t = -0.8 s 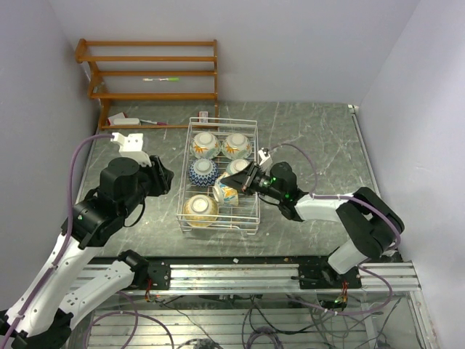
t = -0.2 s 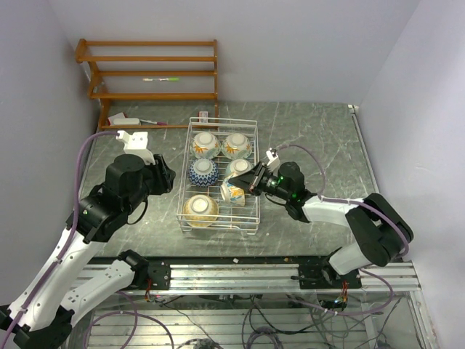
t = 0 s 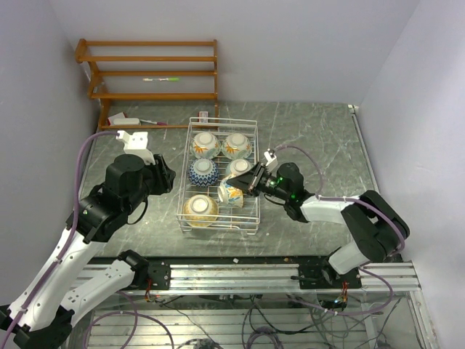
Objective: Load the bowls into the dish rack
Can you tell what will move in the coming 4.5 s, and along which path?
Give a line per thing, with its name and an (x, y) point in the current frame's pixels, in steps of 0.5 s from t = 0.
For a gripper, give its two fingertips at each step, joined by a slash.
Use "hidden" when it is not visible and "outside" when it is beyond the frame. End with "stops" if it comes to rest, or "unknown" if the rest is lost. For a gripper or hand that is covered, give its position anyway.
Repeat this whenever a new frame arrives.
white bowl with orange and blue floral pattern: (231, 192) (227, 196) (232, 195) (233, 197) (234, 199) (235, 200) stops
robot's left gripper: (163, 173)/(175, 173) (164, 173)/(176, 173) (165, 171)/(177, 171) (165, 170)/(178, 171) (167, 170)/(179, 170) (168, 170)/(180, 170) (169, 170)/(181, 170) (162, 171)/(189, 172) (156, 178)/(183, 180) (151, 179)/(178, 179)
robot's right gripper: (227, 182)/(228, 183) (224, 186)/(224, 187) (231, 189)/(232, 191) (239, 189)/(240, 191) (244, 186)/(247, 189) (241, 184)/(249, 189) (239, 181)/(253, 186) (250, 180)/(269, 183) (273, 164)/(298, 167) (286, 164)/(314, 168)

